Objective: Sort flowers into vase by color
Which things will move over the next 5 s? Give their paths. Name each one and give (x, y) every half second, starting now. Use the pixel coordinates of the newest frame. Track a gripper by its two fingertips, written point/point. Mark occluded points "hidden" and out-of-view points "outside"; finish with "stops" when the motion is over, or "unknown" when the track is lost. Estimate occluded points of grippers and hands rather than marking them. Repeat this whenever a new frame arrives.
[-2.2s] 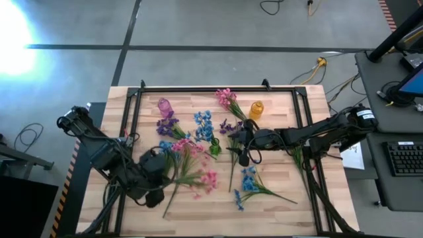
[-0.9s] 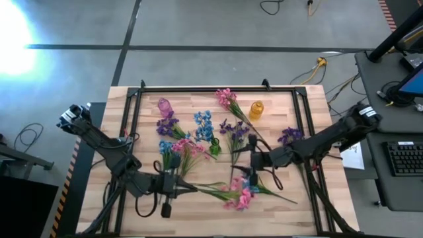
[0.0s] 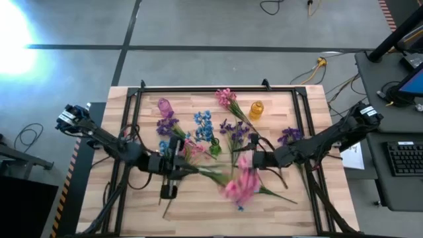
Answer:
pink flower bunch: (231, 180) (231, 158) (228, 154) (225, 149) (219, 149) (214, 149) (212, 149) (213, 153) (212, 156) (207, 152) (188, 142)
robot's left gripper: (198, 170)/(198, 170) (202, 163)/(202, 163) (207, 162)/(207, 162) (209, 158)/(209, 158) (210, 156)/(210, 163) (209, 156)/(208, 170) (206, 156)/(205, 171) (218, 159)/(218, 173) (223, 161)/(223, 168) (221, 163)/(221, 163) (206, 156)/(206, 156)
robot's right gripper: (231, 165)/(231, 152) (227, 165)/(227, 151) (210, 164)/(211, 149) (203, 159)/(204, 149) (203, 154)/(203, 154) (209, 158)/(209, 157) (209, 157)/(209, 157) (208, 162)/(208, 162) (208, 164)/(208, 163) (210, 166)/(209, 158) (221, 164)/(220, 151)

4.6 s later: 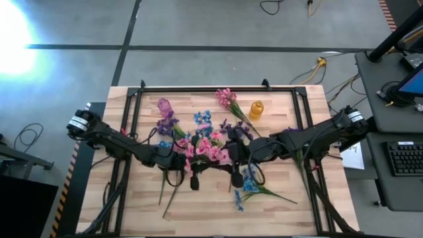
pink flower bunch: (205, 151) (184, 140) (163, 129) (198, 151) (201, 147) (204, 145) (207, 142) (216, 130) (231, 111) (258, 86) (274, 73)
robot's left gripper: (219, 162)/(219, 162) (202, 153)/(202, 153) (196, 146)/(196, 146) (224, 160)/(224, 160) (227, 156)/(227, 156) (227, 155)/(227, 155) (227, 154)/(227, 154) (225, 148)/(226, 153) (211, 148)/(212, 161) (202, 148)/(202, 161) (191, 147)/(192, 158)
robot's right gripper: (212, 166)/(211, 155) (223, 164)/(222, 150) (228, 159)/(227, 146) (217, 160)/(216, 145) (218, 161)/(217, 145) (212, 156)/(212, 143) (212, 151)/(212, 147) (214, 148)/(214, 148) (228, 124)/(228, 123) (249, 91)/(250, 90) (264, 78)/(265, 78)

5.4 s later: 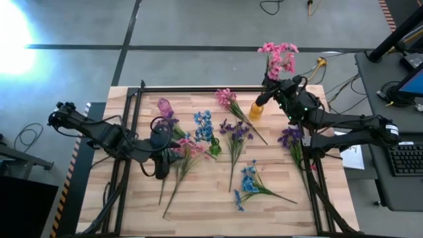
pink flower bunch: (276, 65) (279, 70) (277, 74) (275, 82) (269, 87) (265, 90) stops
robot's left gripper: (181, 148)/(182, 158) (177, 149)/(179, 159) (176, 147)/(179, 157) (176, 147)/(179, 157) (176, 145)/(179, 155) (172, 146)/(176, 155) (169, 151)/(174, 158) (164, 156)/(169, 162) stops
robot's right gripper: (265, 73)/(266, 73) (267, 77)/(267, 76) (266, 79)/(267, 78) (264, 82)/(268, 80) (260, 90)/(268, 86) (261, 99)/(270, 93) (261, 102)/(270, 96) (257, 114)/(264, 109) (249, 138)/(255, 134) (254, 153)/(261, 149) (284, 153)/(294, 147)

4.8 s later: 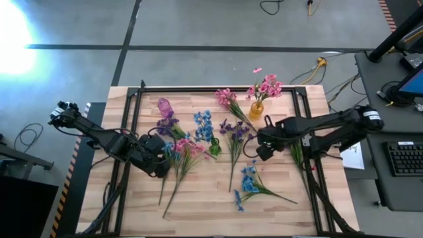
purple flower bunch: (295, 151) (295, 151) (295, 151) (294, 151) (289, 152) (273, 151) (266, 151) (266, 150) (266, 150) (268, 147) (266, 145)
robot's right gripper: (268, 154)/(278, 148) (290, 156)/(301, 150) (291, 157)/(299, 152) (290, 160)/(296, 156) (291, 160)/(292, 159) (275, 156)/(275, 156) (270, 157)/(274, 153) (266, 160)/(275, 153) (268, 159)/(273, 155) (274, 155)/(275, 154) (276, 157)/(277, 156)

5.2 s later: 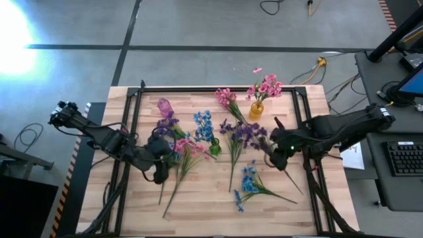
purple flower bunch: (263, 144) (254, 152) (229, 163) (213, 170) (210, 168) (198, 152) (173, 116) (157, 91) (155, 84) (153, 76) (151, 71)
robot's left gripper: (177, 155)/(179, 164) (192, 160)/(190, 173) (208, 164)/(207, 177) (211, 168)/(211, 180) (212, 168)/(212, 173) (207, 165)/(207, 165) (176, 123)/(176, 123) (164, 90)/(164, 90) (158, 79)/(158, 79) (159, 82)/(159, 82) (160, 83)/(160, 83)
robot's right gripper: (270, 159)/(270, 159) (243, 166)/(242, 164) (214, 173)/(214, 172) (205, 171)/(205, 170) (203, 173)/(202, 171) (210, 173)/(208, 162) (223, 172)/(220, 160) (223, 168)/(221, 156) (221, 158)/(221, 146) (218, 144)/(219, 133) (218, 138)/(220, 127)

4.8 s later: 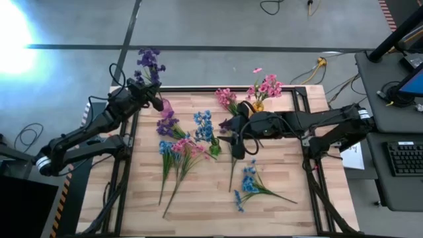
purple flower bunch: (151, 71) (150, 71) (149, 74) (147, 83) (145, 87) stops
robot's left gripper: (160, 83)/(160, 83) (159, 82)/(160, 83) (158, 82)/(161, 84) (153, 88)/(159, 91) (144, 92)/(151, 96) (130, 96)/(137, 99) (121, 95)/(129, 99) (129, 105)/(135, 110) (140, 104)/(143, 110) (141, 107)/(141, 115) (138, 117)/(135, 126)
robot's right gripper: (218, 137)/(219, 127) (218, 138)/(220, 127) (218, 138)/(220, 127) (219, 138)/(220, 127) (219, 138)/(220, 127) (242, 136)/(242, 126) (254, 147)/(255, 140) (258, 155)/(263, 148) (261, 159)/(264, 151) (256, 157)/(259, 148) (261, 162)/(264, 154)

